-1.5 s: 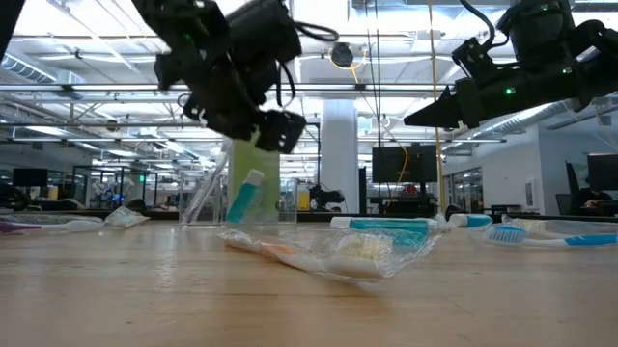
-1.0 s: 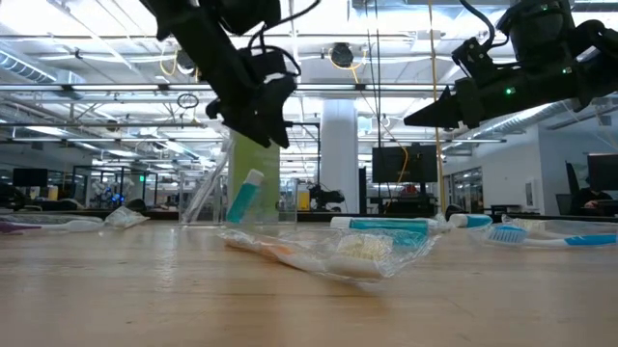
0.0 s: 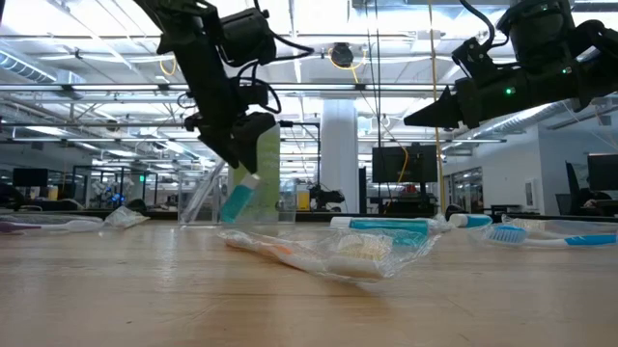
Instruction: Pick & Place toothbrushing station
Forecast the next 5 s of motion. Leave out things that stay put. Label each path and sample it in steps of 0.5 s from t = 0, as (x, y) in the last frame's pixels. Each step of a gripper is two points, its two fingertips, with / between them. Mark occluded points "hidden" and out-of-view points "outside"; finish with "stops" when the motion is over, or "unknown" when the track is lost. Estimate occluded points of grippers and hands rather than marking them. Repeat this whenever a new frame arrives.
clear acrylic organizer: (238, 200) (230, 200) (221, 200) (213, 199) stops
small blue mouthwash bottle: (238, 199) (230, 199) (222, 199) (212, 200) stops
wrapped grey-white toothbrush: (207, 185) (199, 186) (192, 187) (184, 187) (182, 187) stops
robot's left gripper: (237, 167)/(254, 172) (232, 168)/(248, 174) (221, 168)/(236, 176) (214, 167)/(228, 176) (213, 157)/(228, 166) (213, 158)/(228, 166) (191, 157)/(201, 167) (200, 166)/(206, 175) (194, 182)/(199, 190) (199, 185)/(200, 189) (199, 187)/(200, 187)
robot's right gripper: (403, 123)/(407, 123) (403, 123)/(407, 123) (403, 123)/(407, 123) (403, 123)/(407, 123) (403, 122)/(407, 122) (398, 86)/(398, 91) (335, 112)/(336, 112) (330, 122)/(332, 120) stops

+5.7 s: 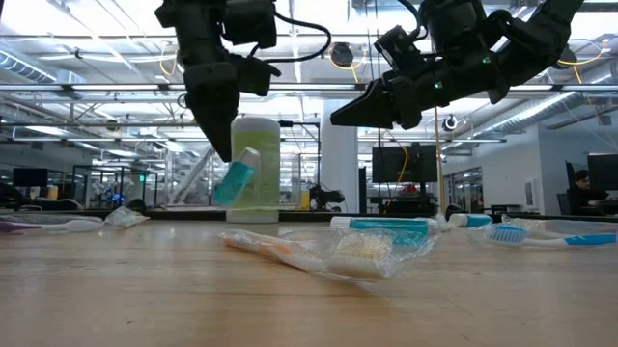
clear acrylic organizer: (233, 180) (240, 180) (235, 193) (236, 199) (236, 199) (236, 199) (236, 199) (236, 199) (229, 199) stops
small blue mouthwash bottle: (237, 177) (243, 176) (238, 192) (238, 196) (238, 196) (238, 196) (238, 196) (238, 197) (231, 197) stops
wrapped grey-white toothbrush: (197, 170) (200, 172) (194, 184) (197, 186) (198, 183) (199, 182) (199, 182) (199, 182) (193, 181) stops
robot's left gripper: (228, 160)/(227, 160) (234, 157)/(234, 156) (229, 174)/(229, 173) (231, 176)/(231, 175) (234, 158)/(235, 156) (262, 142)/(266, 141) (263, 142)/(267, 141) (261, 165)/(265, 166) (252, 165)/(255, 167) (247, 146)/(252, 147) (242, 159)/(246, 161)
robot's right gripper: (330, 123)/(331, 119) (330, 120)/(329, 117) (330, 120)/(329, 117) (330, 120)/(329, 117) (329, 116)/(328, 114) (319, 121)/(320, 122) (289, 160)/(297, 161) (293, 169)/(301, 169) stops

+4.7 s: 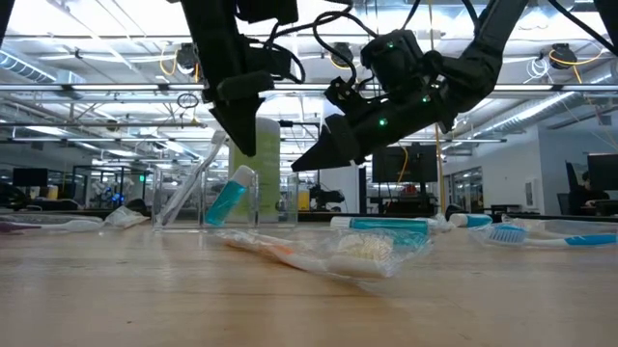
clear acrylic organizer: (226, 199) (224, 199) (222, 199) (222, 199) (219, 199) (199, 199) (183, 199) stops
small blue mouthwash bottle: (229, 197) (227, 197) (225, 197) (225, 197) (221, 198) (200, 198) (181, 195) stops
wrapped grey-white toothbrush: (191, 181) (190, 182) (188, 182) (188, 182) (185, 183) (166, 183) (152, 183) stops
wrapped purple toothbrush: (70, 223) (70, 223) (70, 223) (70, 223) (70, 223) (63, 223) (55, 223) stops
robot's left gripper: (247, 154)/(251, 156) (233, 160)/(236, 163) (222, 160)/(225, 164) (236, 158)/(240, 161) (228, 167)/(232, 170) (204, 162)/(207, 167) (174, 155)/(176, 162) (156, 142)/(157, 149) (182, 129)/(187, 132) (169, 137)/(184, 140) (176, 156)/(199, 159)

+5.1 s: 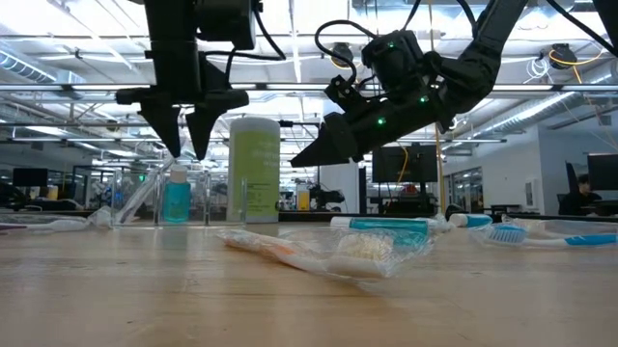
robot's left gripper: (174, 156)/(197, 159) (170, 164)/(193, 169) (157, 164)/(177, 170) (160, 166)/(176, 170) (160, 168)/(178, 172) (155, 174)/(173, 179) stops

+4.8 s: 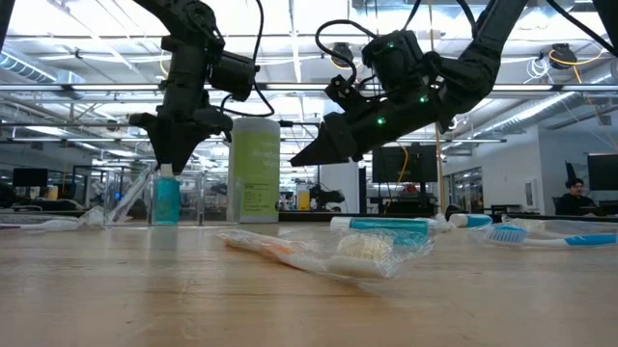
robot's left gripper: (159, 173)/(170, 175) (157, 171)/(178, 172) (176, 122)/(195, 122) (176, 71)/(186, 70) (193, 52)/(202, 44) (192, 96)/(195, 94) (204, 86)/(206, 87) (208, 88)/(214, 90) (208, 91)/(214, 92) (209, 91)/(215, 92) (196, 59)/(205, 54)
robot's right gripper: (292, 164)/(300, 164) (292, 164)/(300, 164) (292, 164)/(300, 164) (298, 153)/(304, 153) (341, 141)/(343, 140) (415, 188)/(414, 182) (419, 187)/(433, 185) (427, 203)/(444, 204) (430, 218)/(447, 219) (433, 225)/(443, 226) (415, 216)/(419, 217)

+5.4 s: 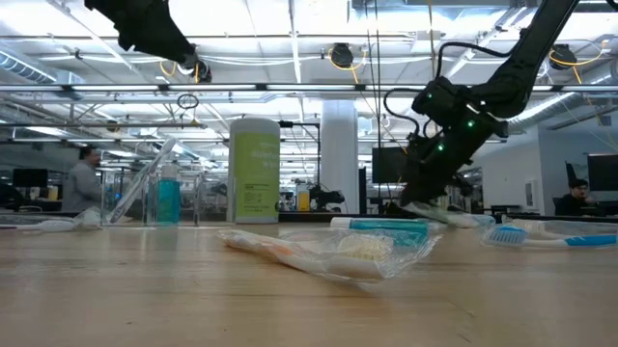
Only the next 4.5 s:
wrapped green toothbrush: (442, 215) (396, 146) (377, 100) (374, 91) stops
robot's left gripper: (187, 62)/(195, 54) (188, 60)/(195, 50) (190, 61)/(197, 47) (248, 69)/(251, 50) (313, 73)/(316, 55) (297, 90)/(299, 74) (299, 81)/(304, 62) (350, 70)/(356, 48) (358, 66)/(365, 45) (360, 59)/(362, 52)
robot's right gripper: (400, 203)/(402, 204) (359, 109)/(360, 110) (346, 34)/(347, 36) (342, 30)/(342, 32) (341, 25)/(341, 27) (340, 26)/(340, 28) (341, 27)/(341, 30) (342, 23)/(342, 25) (341, 28)/(341, 30) (340, 31)/(341, 34)

